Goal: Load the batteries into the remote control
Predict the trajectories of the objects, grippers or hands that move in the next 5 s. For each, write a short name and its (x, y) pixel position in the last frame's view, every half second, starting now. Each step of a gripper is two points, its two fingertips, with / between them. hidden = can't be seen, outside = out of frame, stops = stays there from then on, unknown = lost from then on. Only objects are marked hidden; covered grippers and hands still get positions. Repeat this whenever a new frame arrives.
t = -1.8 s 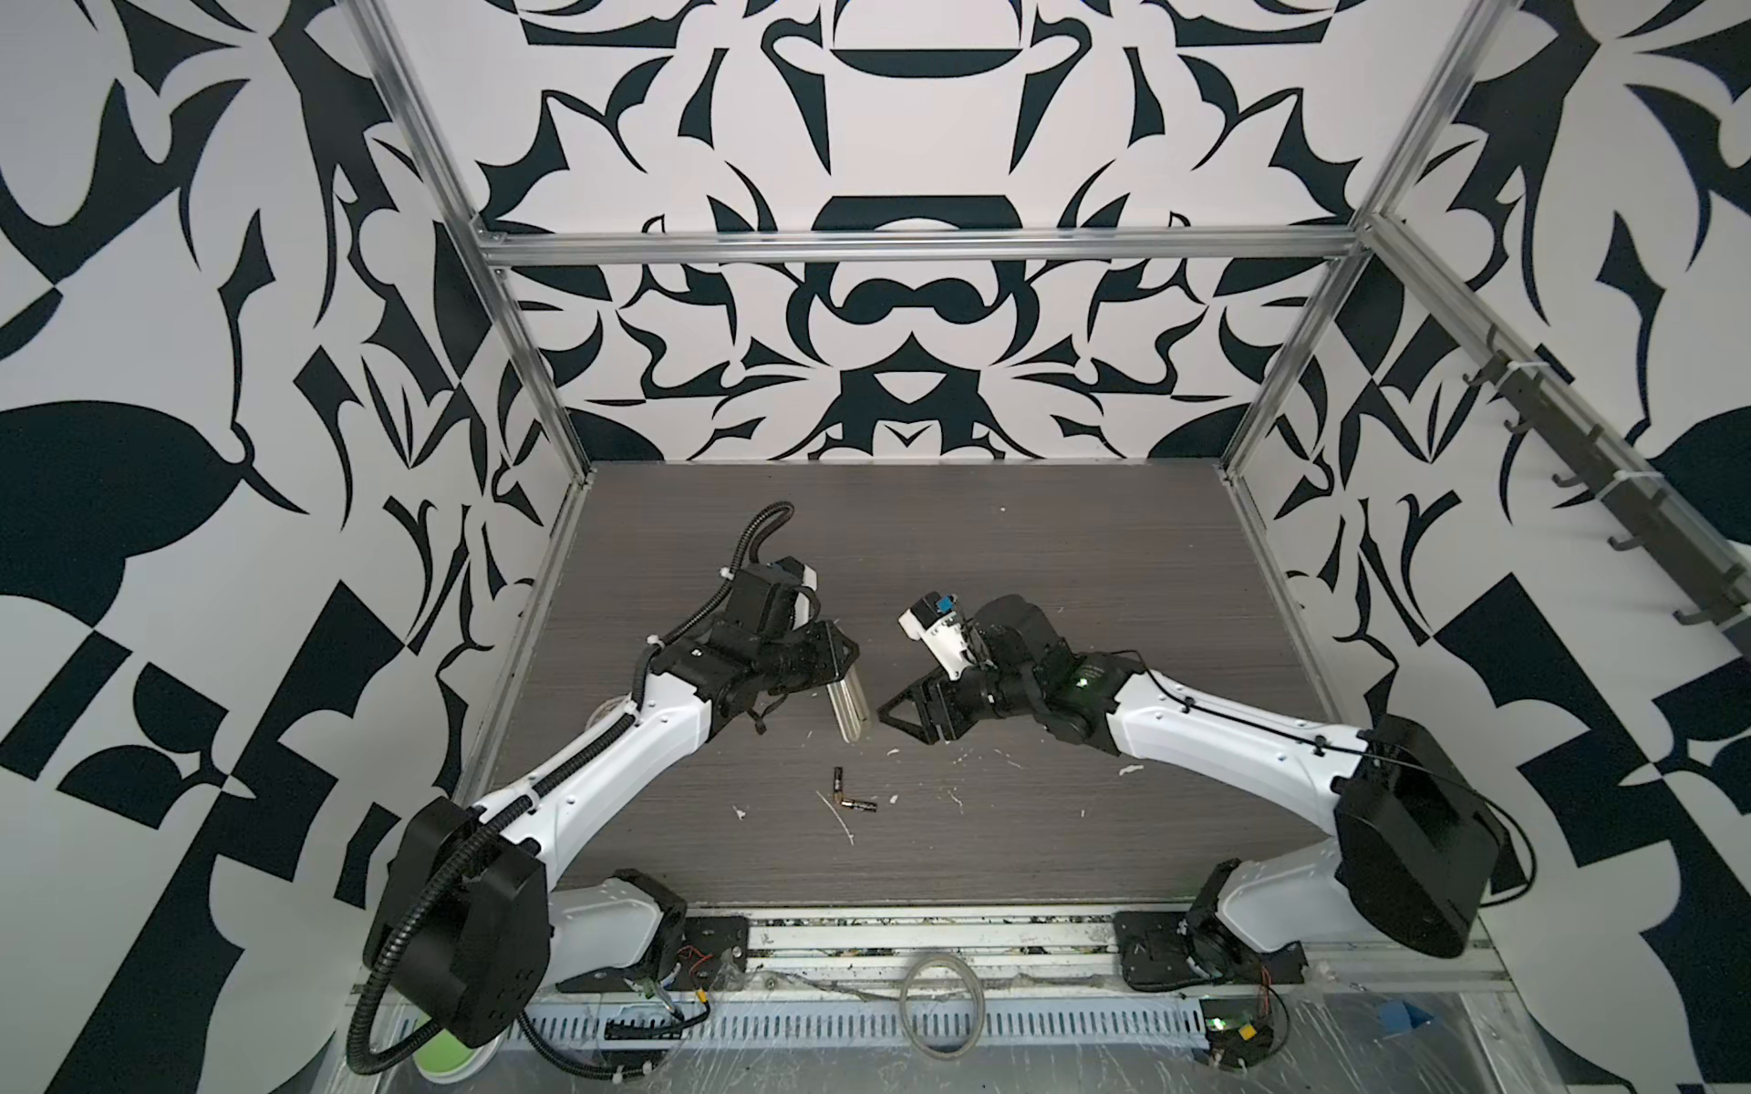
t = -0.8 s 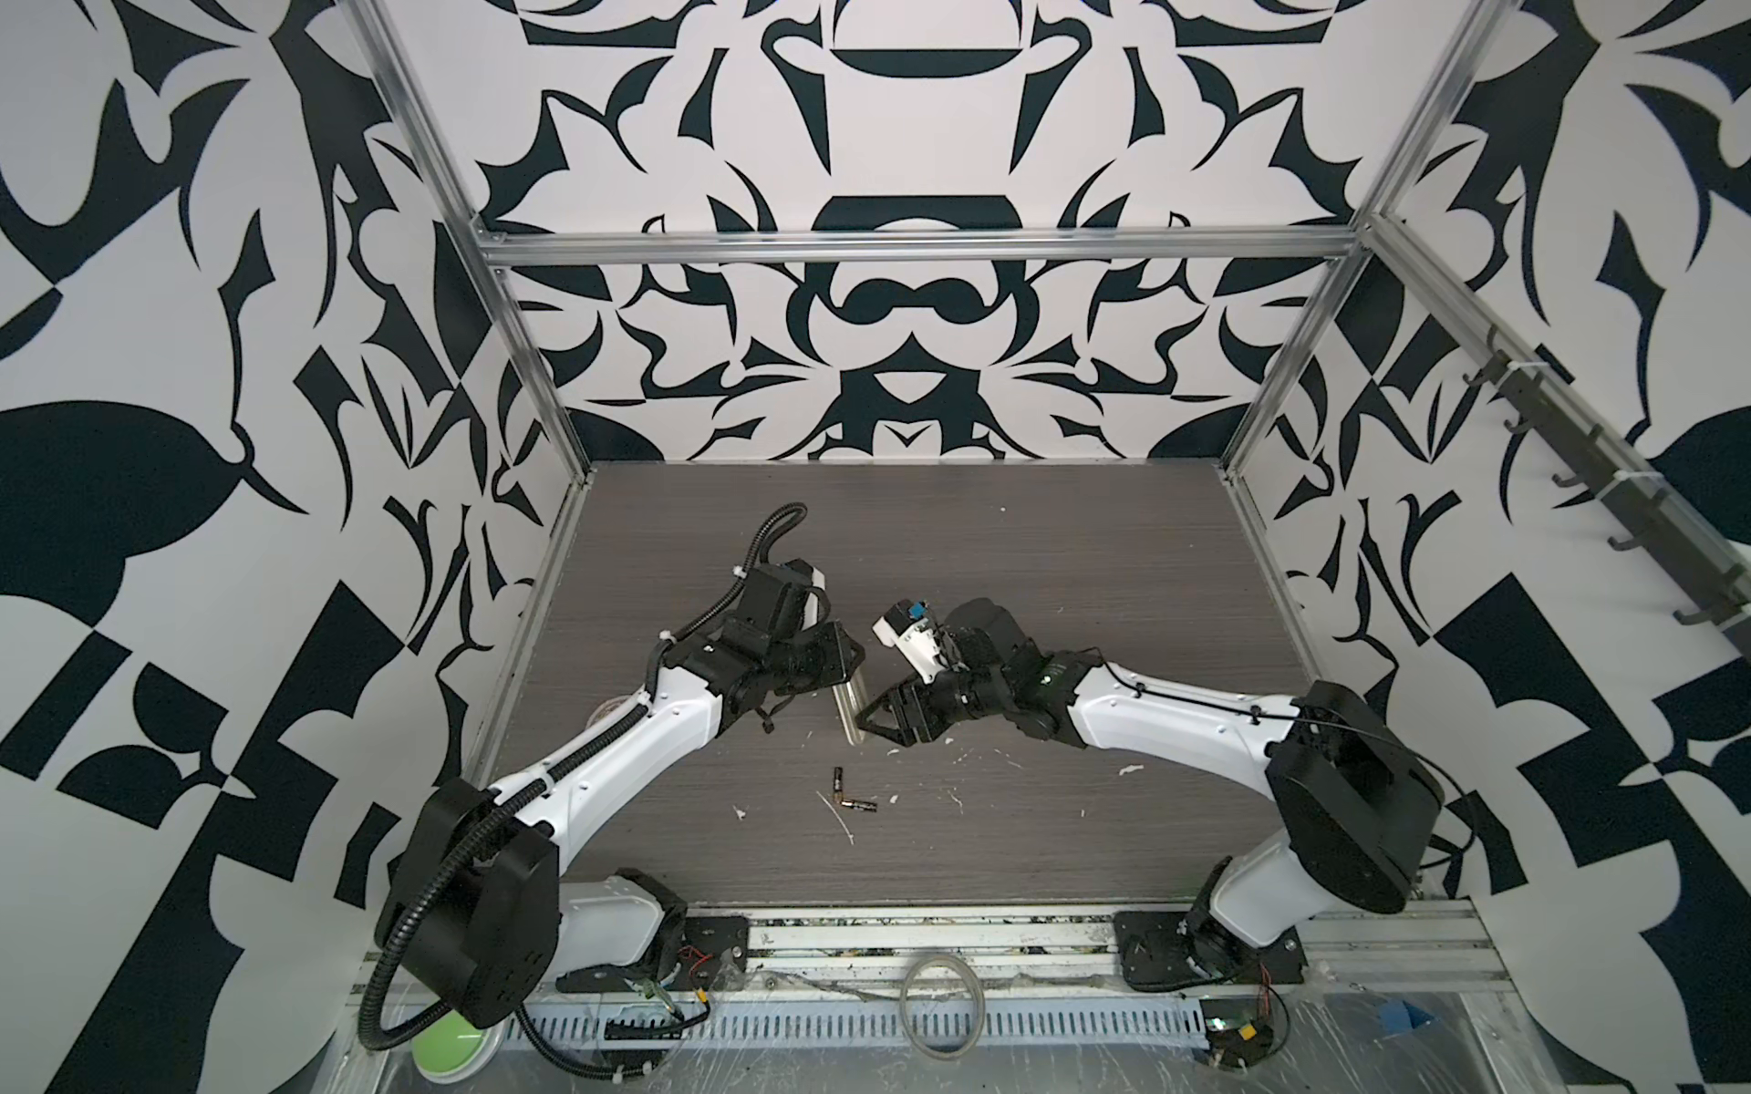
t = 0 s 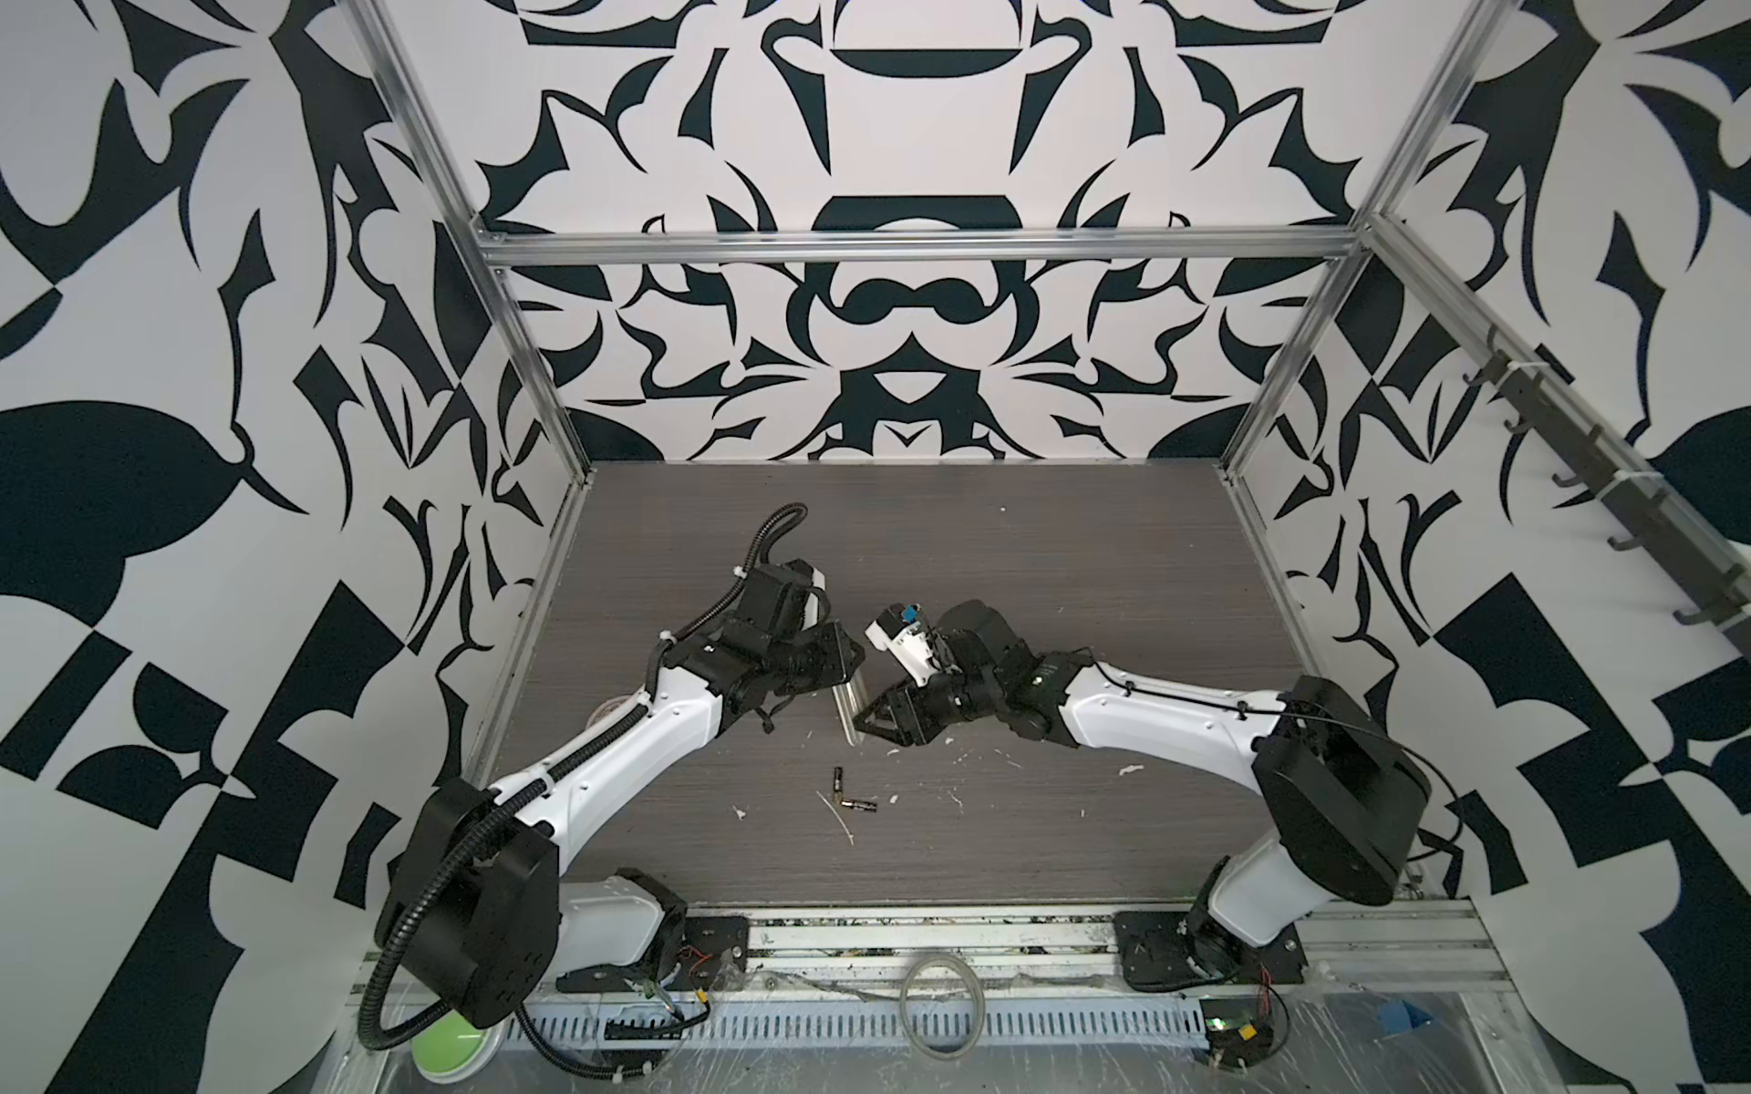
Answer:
beige remote control: (845, 700) (845, 700) (845, 700) (845, 700) (843, 698) (841, 693) (838, 689) (826, 699) (814, 706) (797, 703) (782, 703)
beige battery cover: (856, 711) (856, 711) (856, 711) (856, 711) (856, 711) (858, 713) (871, 718) (1013, 647) (1116, 593) stops
robot's left gripper: (849, 658)/(863, 654) (847, 659)/(861, 655) (846, 658)/(861, 655) (845, 657)/(860, 654) (840, 654)/(855, 651) (836, 653)/(851, 648) (829, 644)/(843, 639) (813, 657)/(827, 652) (807, 661)/(821, 656) (786, 660)/(799, 655) (769, 663)/(781, 657)
robot's right gripper: (855, 725)/(871, 714) (858, 723)/(868, 715) (858, 722)/(868, 715) (858, 721)/(867, 715) (858, 720)/(867, 713) (858, 719)/(867, 712) (864, 726)/(872, 719) (907, 716)/(914, 711) (942, 706)/(957, 696) (960, 699)/(986, 684) (921, 765)/(940, 741)

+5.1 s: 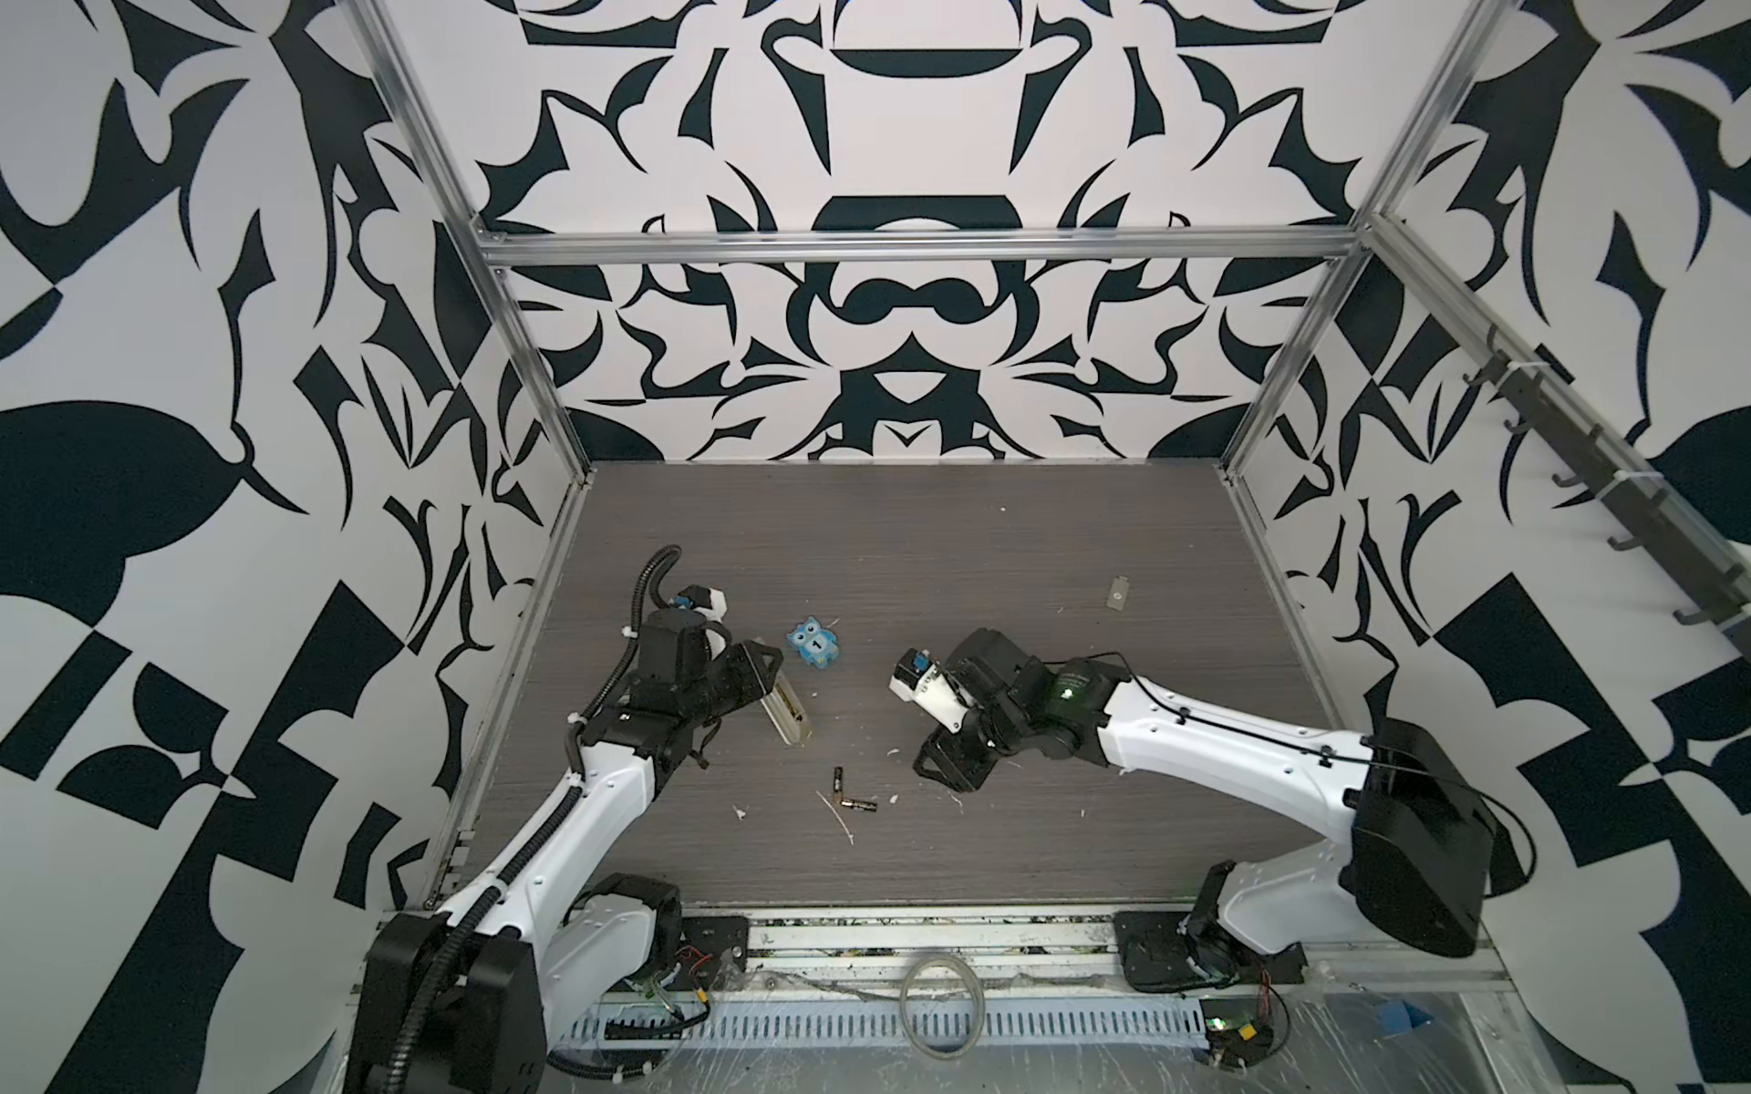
robot's right gripper: (917, 768)/(936, 743) (878, 768)/(899, 748) (849, 783)/(864, 757) (849, 803)/(862, 777) (848, 808)/(860, 783) (846, 810)/(857, 786) (854, 822)/(864, 798) (855, 820)/(865, 797) (859, 816)/(865, 801) (870, 814)/(873, 808) (936, 797)/(940, 792)

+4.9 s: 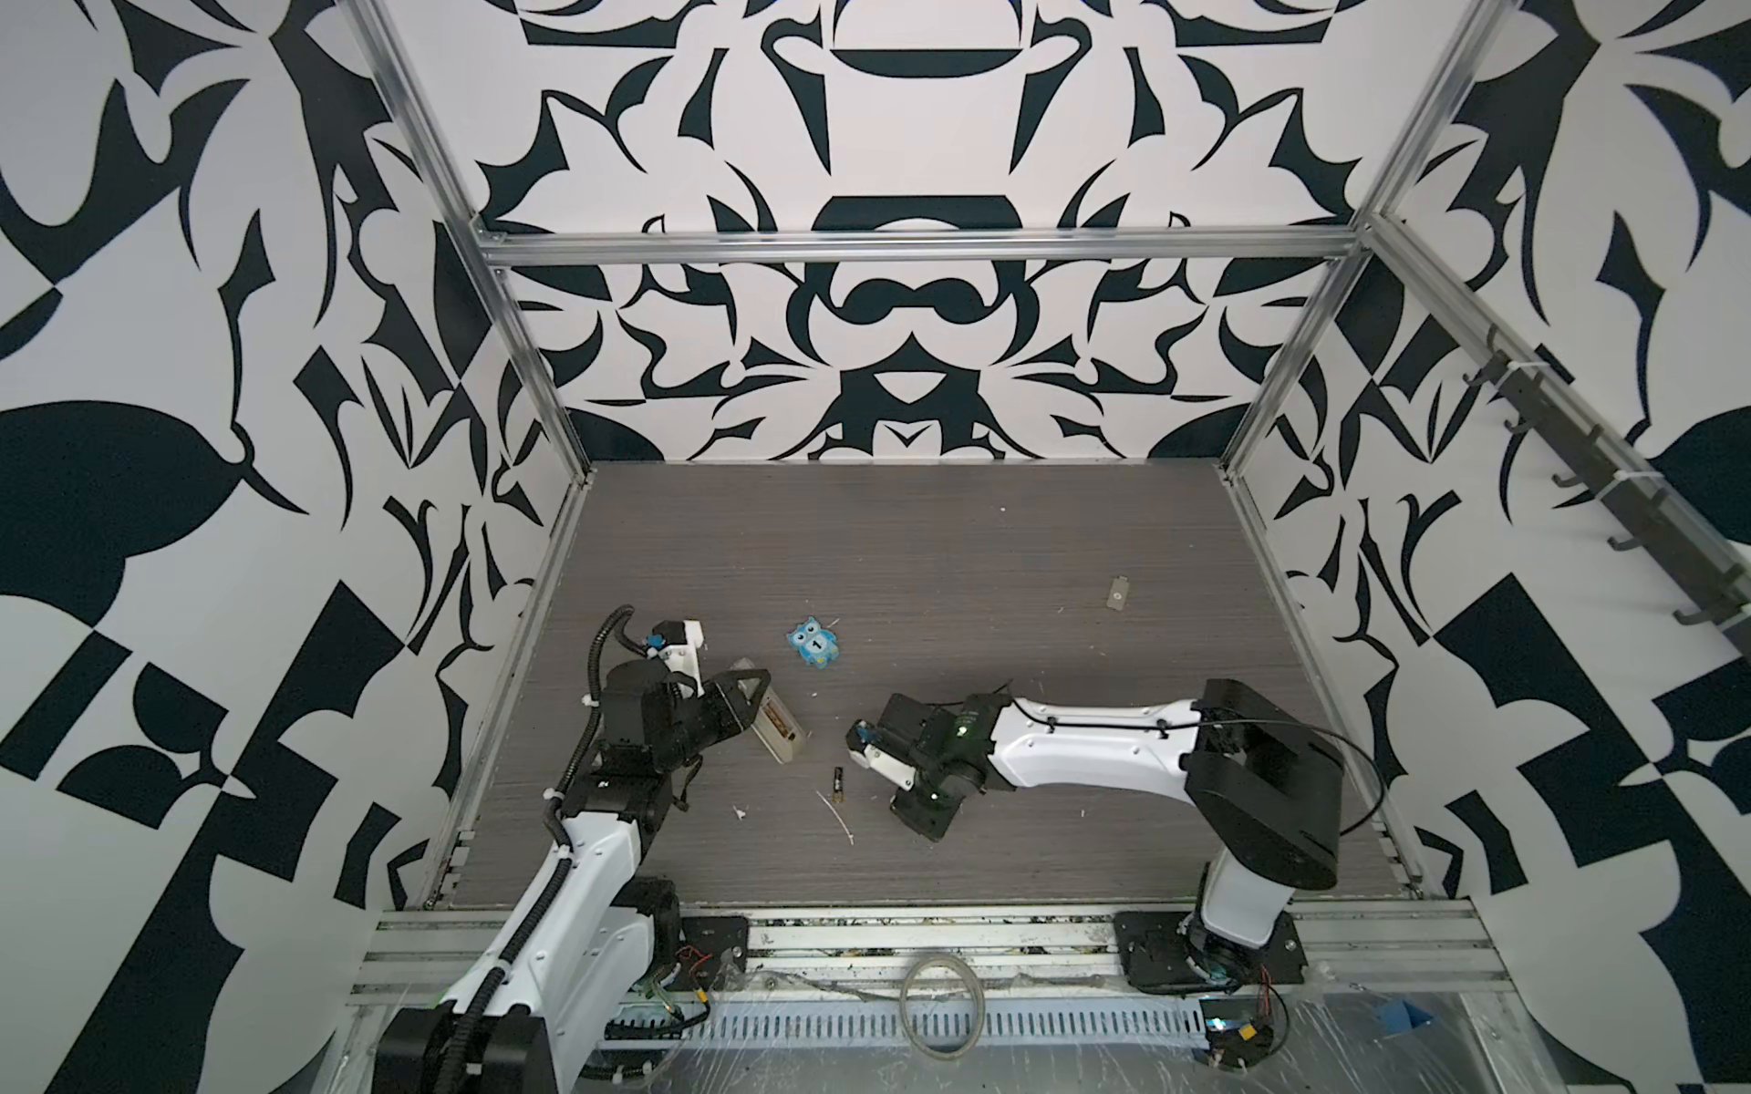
beige remote control: (771, 717) (818, 728) (820, 722) (821, 719) (821, 719) (823, 719) (830, 721) (838, 723) stops
robot's left gripper: (758, 680)/(769, 676) (812, 686)/(823, 685) (815, 679)/(825, 678) (814, 677)/(824, 677) (815, 679)/(825, 678) (816, 679)/(826, 678) (830, 675)/(839, 674) (839, 680)/(848, 679) stops
robot's right gripper: (916, 809)/(920, 803) (961, 782)/(967, 778) (954, 786)/(972, 772) (943, 774)/(959, 761) (945, 770)/(956, 761) (951, 768)/(957, 763) (938, 748)/(943, 744) (899, 710)/(904, 705) (860, 697)/(864, 692) stops

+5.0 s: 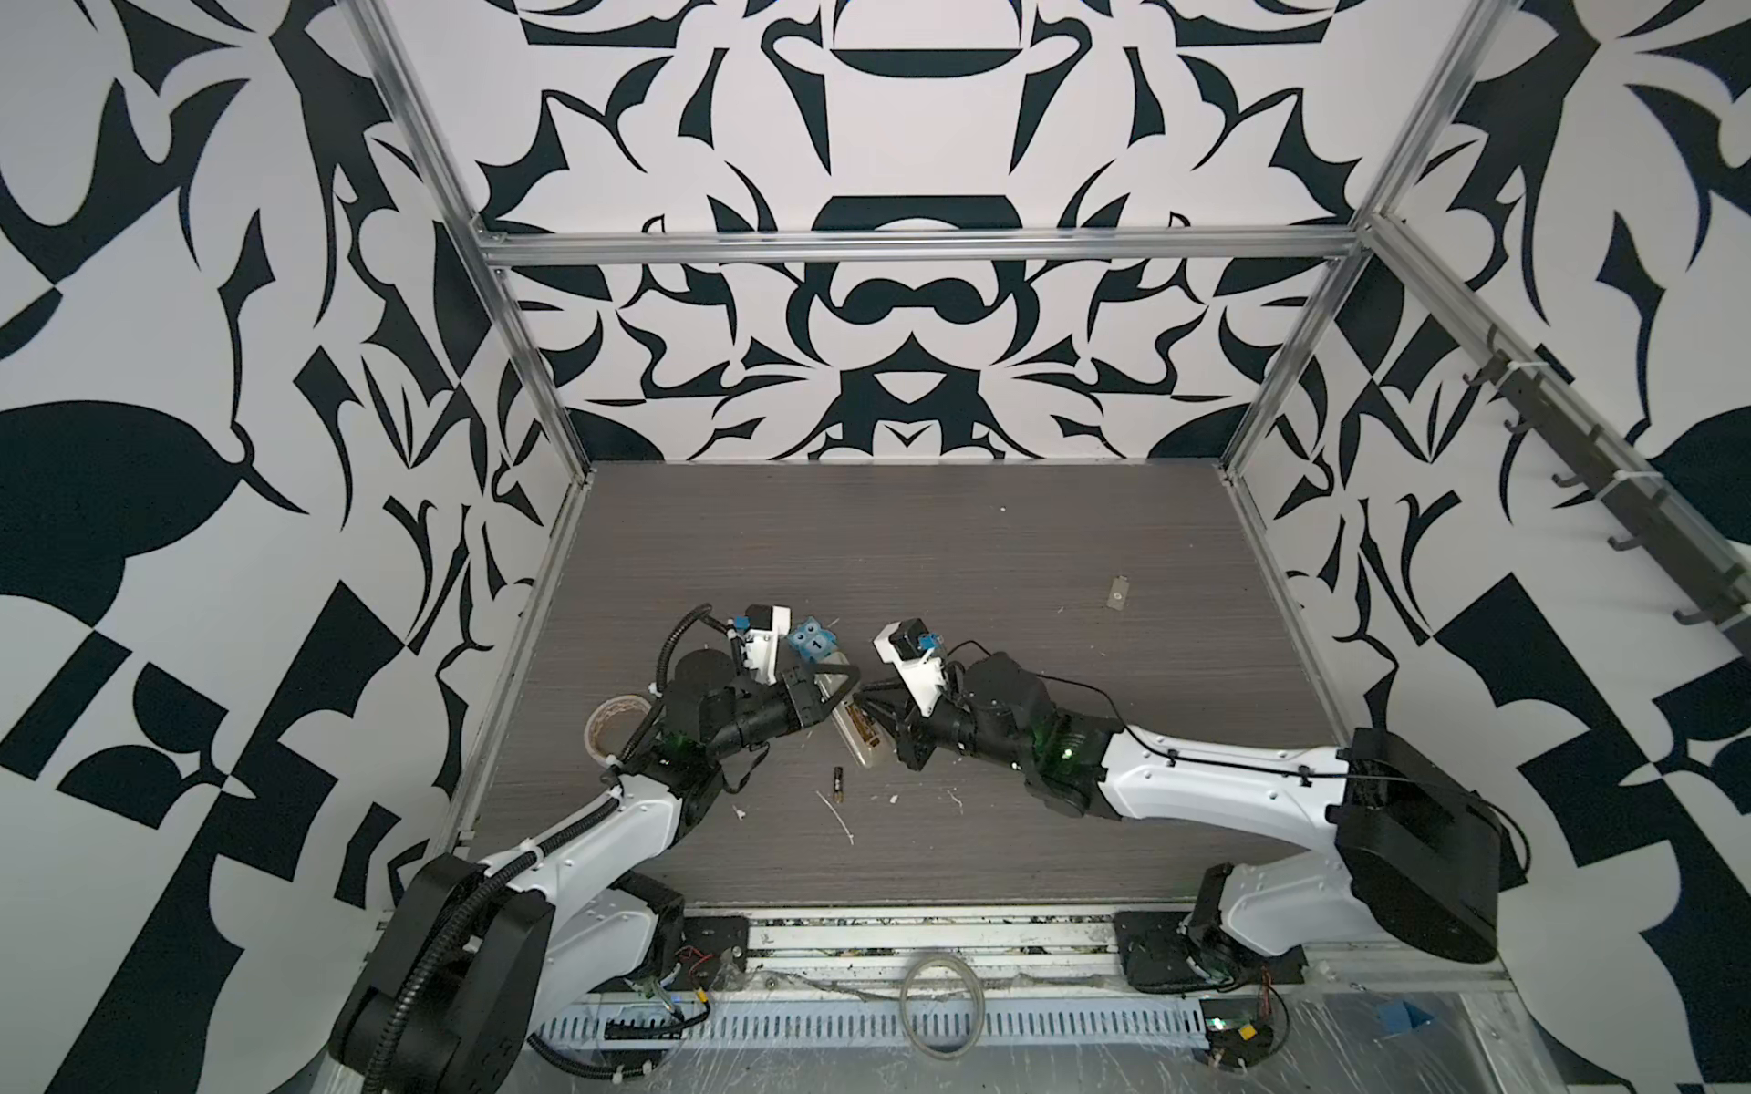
beige remote control: (851, 719) (851, 719) (851, 719) (851, 719) (851, 719) (857, 728) (864, 757) (868, 769) (873, 777) stops
black and copper battery: (862, 722) (862, 725) (862, 725) (862, 725) (862, 725) (864, 734) (867, 764) (872, 779) (878, 788) stops
robot's left gripper: (851, 676)/(858, 673) (852, 674)/(859, 671) (851, 674)/(858, 671) (851, 676)/(858, 673) (851, 676)/(858, 673) (853, 685)/(860, 682) (863, 714)/(871, 712) (878, 732)/(886, 731) stops
robot's right gripper: (855, 697)/(860, 692) (855, 701)/(860, 696) (854, 702)/(859, 697) (858, 710)/(867, 698) (860, 724)/(877, 700) (873, 715)/(891, 682) (884, 738)/(890, 706) (883, 755)/(886, 730) (884, 768)/(884, 746) stops

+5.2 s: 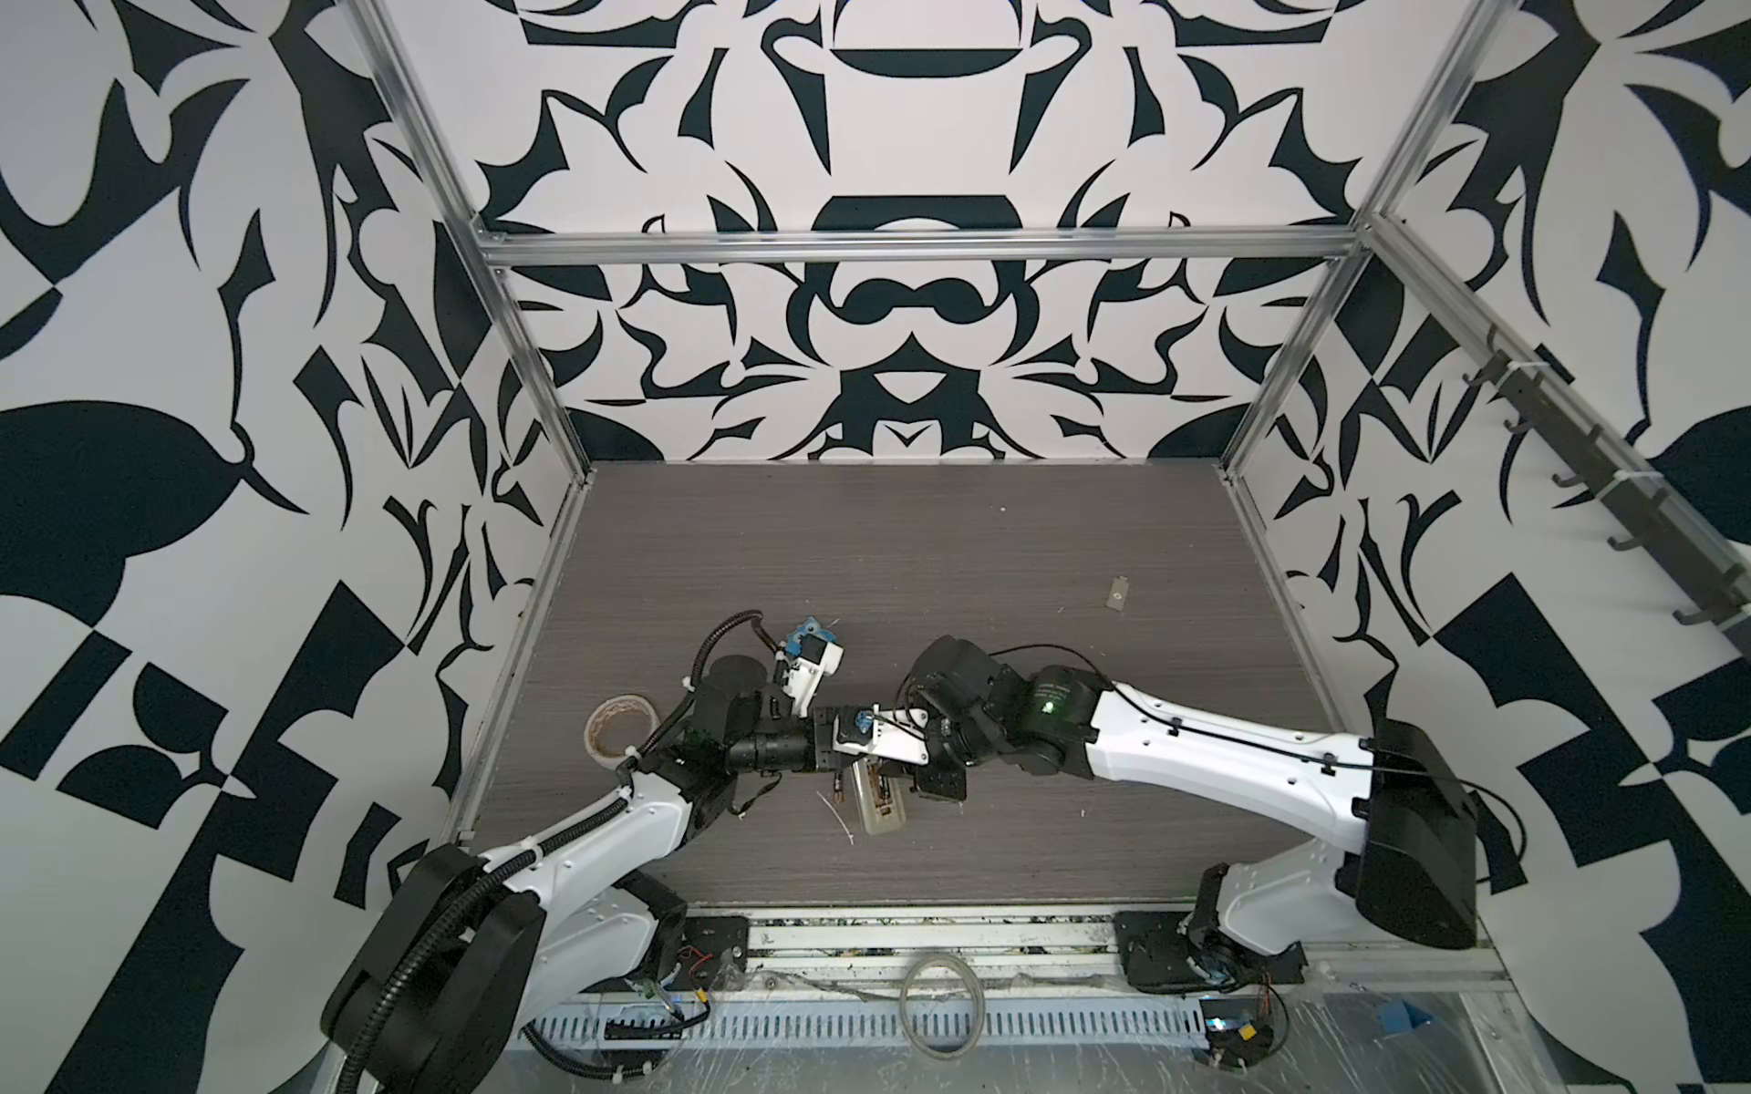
beige remote control: (875, 785) (874, 786) (873, 787) (872, 788) (871, 788) (868, 788) (864, 788) (859, 777) (855, 759) (808, 726) (779, 719)
black and copper battery: (881, 796) (880, 796) (879, 796) (877, 796) (876, 796) (874, 796) (869, 796) (865, 786) (860, 769) (813, 735) (784, 727)
robot's left gripper: (884, 736)/(891, 735) (883, 736)/(890, 735) (879, 737)/(887, 735) (878, 737)/(886, 735) (877, 736)/(885, 734) (873, 740)/(881, 738) (871, 741)/(880, 739) (870, 743)/(879, 741) (860, 721)/(868, 719) (796, 685)/(805, 680) (756, 684)/(766, 677)
robot's right gripper: (879, 775)/(880, 758) (873, 775)/(873, 761) (872, 773)/(872, 762) (876, 771)/(876, 760) (877, 770)/(877, 759) (876, 776)/(876, 765) (872, 784)/(872, 774) (872, 786)/(872, 774) (888, 790)/(890, 766) (896, 756)/(908, 730) (869, 765)/(898, 739)

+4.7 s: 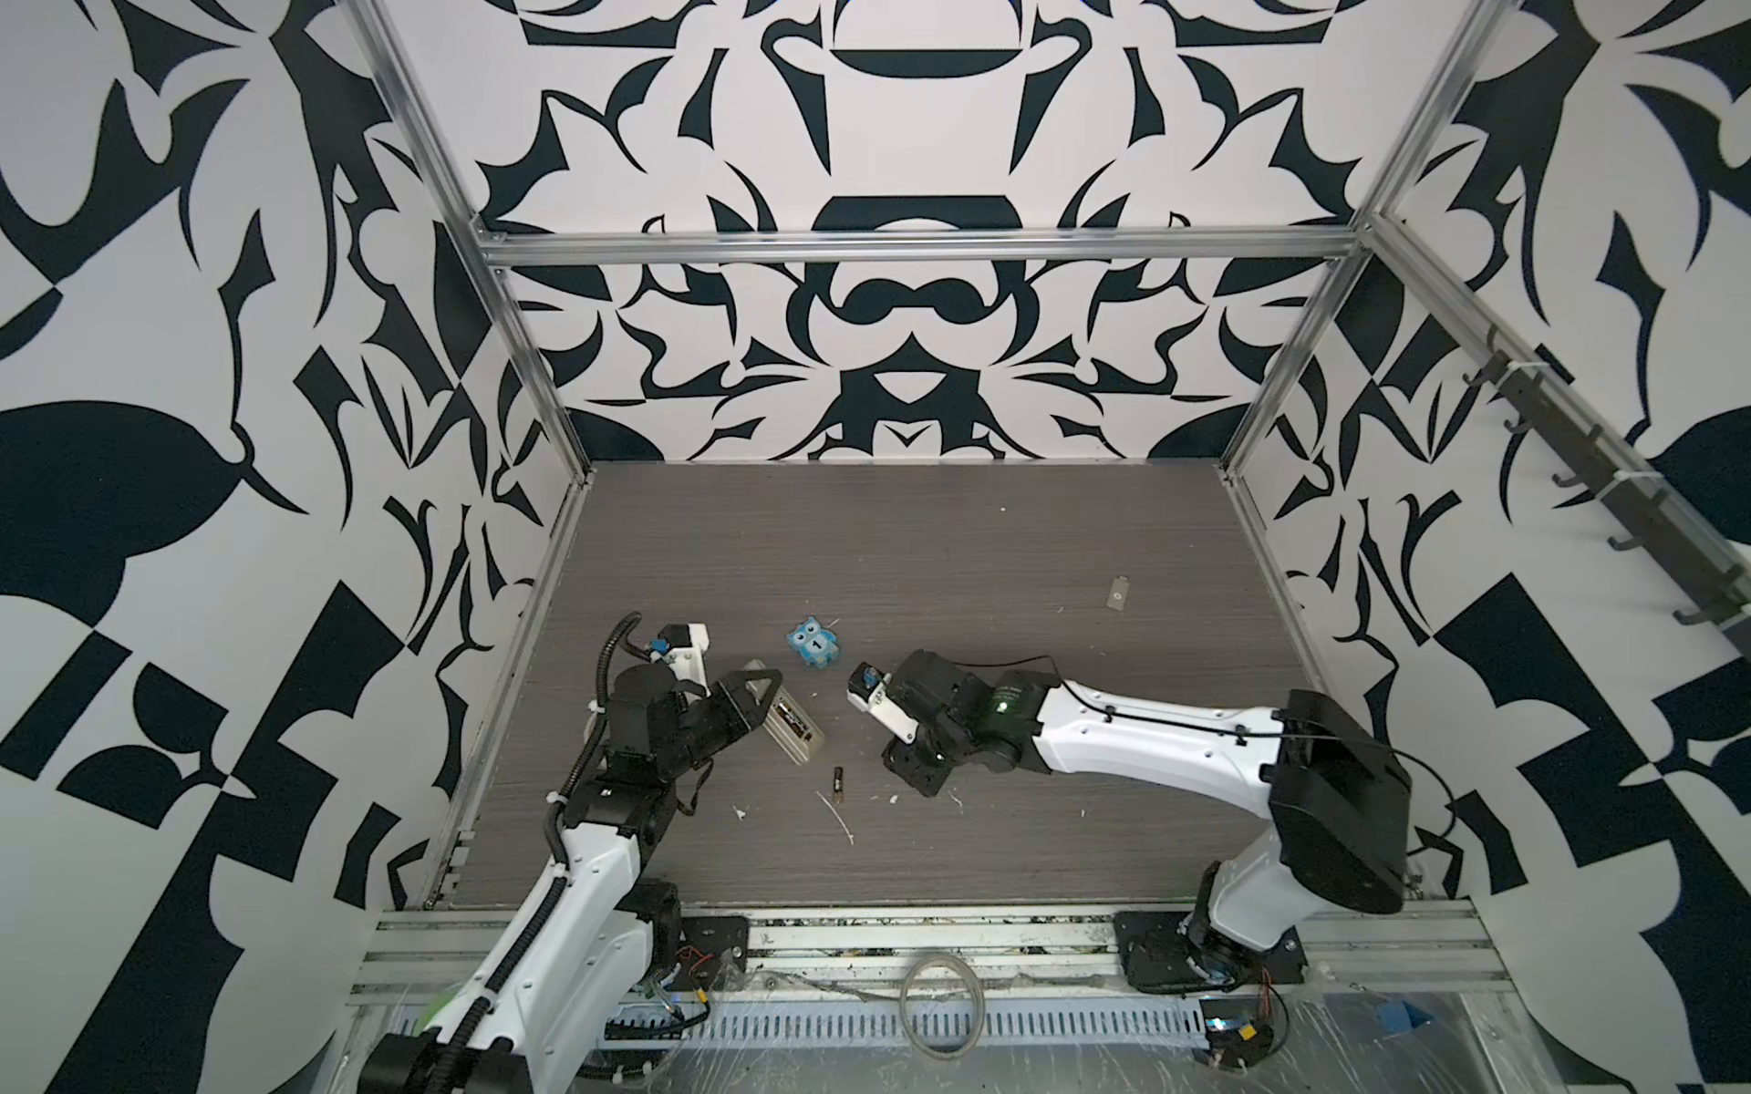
robot's right gripper: (887, 765)/(907, 738) (855, 775)/(886, 750) (836, 781)/(867, 756) (825, 786)/(855, 762) (827, 791)/(845, 775) (847, 795)/(851, 790) (887, 807)/(890, 802) (901, 807)/(904, 802) (900, 814)/(907, 800) stops

